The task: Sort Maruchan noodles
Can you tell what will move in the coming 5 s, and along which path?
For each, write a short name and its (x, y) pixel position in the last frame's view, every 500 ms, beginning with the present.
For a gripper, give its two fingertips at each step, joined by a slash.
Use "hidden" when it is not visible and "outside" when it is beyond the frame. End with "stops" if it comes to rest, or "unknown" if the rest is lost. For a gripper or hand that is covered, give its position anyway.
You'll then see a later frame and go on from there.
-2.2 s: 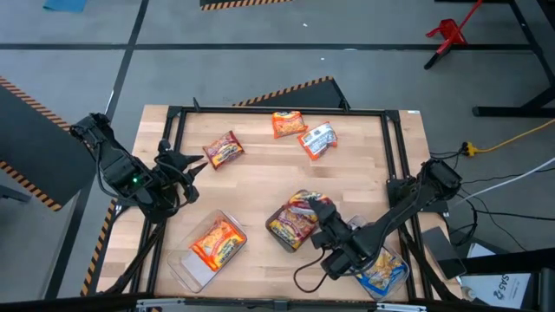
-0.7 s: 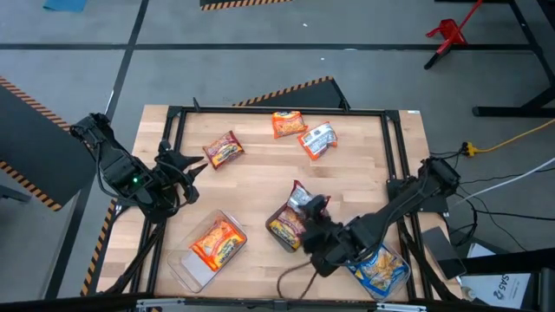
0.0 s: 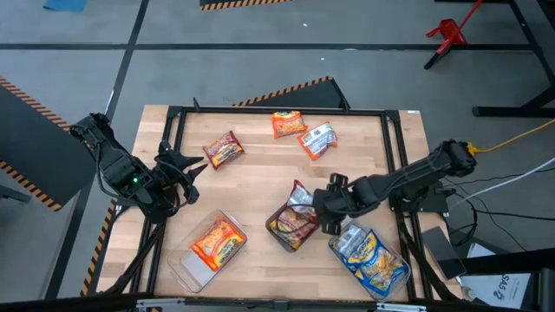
robot's right gripper: (322, 212)/(324, 198) (323, 206)/(325, 192) (322, 209)/(325, 196) (320, 200)/(321, 195) (321, 191)/(321, 190) (322, 191)/(322, 191) (310, 190)/(310, 190) (306, 189)/(306, 189) (306, 184)/(306, 184) (310, 184)/(310, 184) (321, 207)/(318, 201)

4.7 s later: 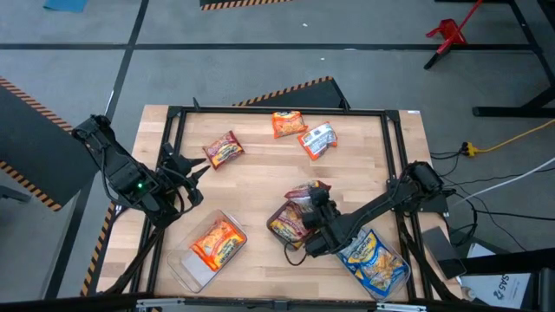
maroon noodle packet: (308, 193) (309, 201) (310, 208) (310, 207) (310, 207) (308, 208) (305, 210) (305, 210) stops
robot's right gripper: (315, 191)/(314, 190) (314, 213)/(311, 204) (307, 224)/(304, 212) (302, 222)/(298, 211) (300, 210)/(299, 206) (297, 198)/(297, 198) (287, 208)/(287, 205) (316, 196)/(318, 192) (310, 212)/(312, 208) (300, 208)/(301, 203) (316, 158)/(317, 152)

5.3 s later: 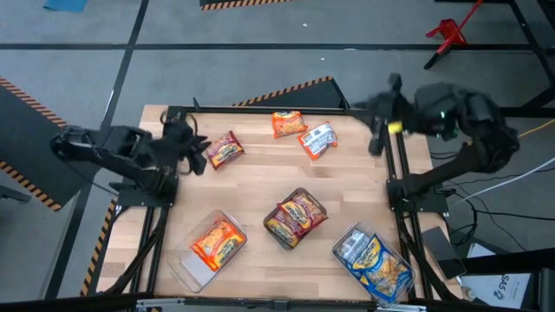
robot's left gripper: (208, 138)/(212, 142) (230, 127)/(233, 132) (234, 136)/(236, 141) (228, 152)/(230, 157) (234, 150)/(236, 155) (218, 152)/(221, 156) (221, 146)/(224, 149) (226, 155)/(231, 164) (222, 154)/(227, 166) (216, 153)/(222, 163) (218, 157)/(219, 157)
robot's right gripper: (346, 115)/(348, 109) (322, 121)/(324, 111) (314, 144)/(315, 129) (311, 148)/(313, 134) (310, 149)/(312, 135) (306, 149)/(307, 135) stops

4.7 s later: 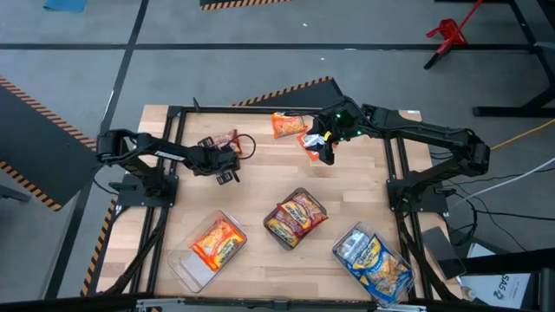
maroon noodle packet: (223, 146) (226, 148) (243, 164) (249, 156) (256, 148) (259, 144) (259, 144) (261, 145) (270, 154) (281, 175) (282, 196)
robot's left gripper: (217, 154)/(220, 161) (220, 160)/(221, 160) (238, 159)/(238, 159) (246, 148)/(246, 148) (250, 139)/(250, 139) (251, 138)/(251, 138) (254, 139)/(254, 139) (255, 140)/(255, 141) (249, 145)/(251, 151) (240, 134)/(244, 141) (238, 136)/(242, 143)
robot's right gripper: (306, 149)/(307, 135) (306, 149)/(307, 135) (304, 147)/(305, 134) (284, 158)/(283, 143) (270, 159)/(271, 143) (268, 160)/(270, 136) (261, 156)/(265, 134) (264, 145)/(265, 141) (277, 148)/(277, 147) (289, 184)/(289, 184) (291, 208)/(291, 208)

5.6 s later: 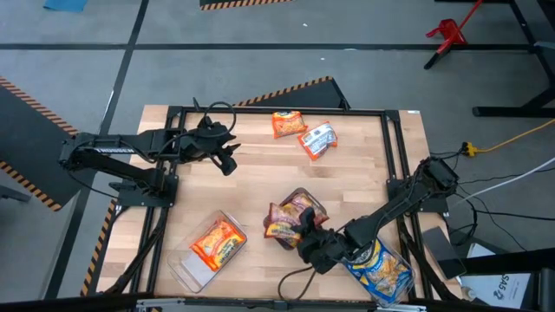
robot's left gripper: (236, 138)/(240, 144) (236, 138)/(240, 144) (236, 140)/(239, 147) (231, 144)/(235, 151) (229, 144)/(233, 151) (229, 145)/(233, 151) (229, 144)/(233, 151) (229, 142)/(233, 149) (228, 139)/(232, 145) (226, 135)/(230, 141) (226, 134)/(230, 140)
robot's right gripper: (292, 230)/(292, 229) (299, 249)/(293, 236) (282, 249)/(277, 234) (276, 221)/(273, 208) (278, 217)/(276, 203) (289, 235)/(286, 220) (293, 209)/(292, 194) (317, 149)/(319, 135) (312, 156)/(315, 144) (314, 157)/(315, 146) (320, 149)/(321, 144)

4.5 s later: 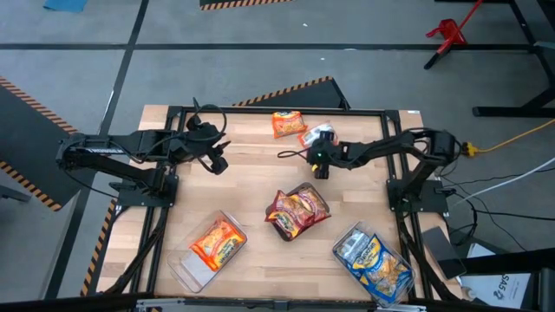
orange noodle packet: (318, 139) (322, 135) (301, 148) (281, 160) (258, 192) (236, 227) (213, 263) (207, 270) (208, 270) (206, 271) (203, 273)
robot's left gripper: (226, 135)/(230, 141) (226, 134)/(230, 140) (226, 135)/(230, 141) (228, 141)/(232, 148) (225, 141)/(229, 148) (219, 142)/(223, 149) (207, 138)/(211, 145) (206, 138)/(210, 144) (205, 137)/(210, 143) (205, 137)/(210, 143) (203, 142)/(207, 148)
robot's right gripper: (314, 157)/(315, 146) (320, 149)/(321, 144) (313, 150)/(313, 150) (287, 152)/(287, 152) (268, 166)/(268, 166) (235, 212)/(235, 212) (207, 256)/(207, 256) (198, 261)/(198, 261) (201, 267)/(201, 267) (201, 263)/(198, 256) (204, 249)/(198, 241)

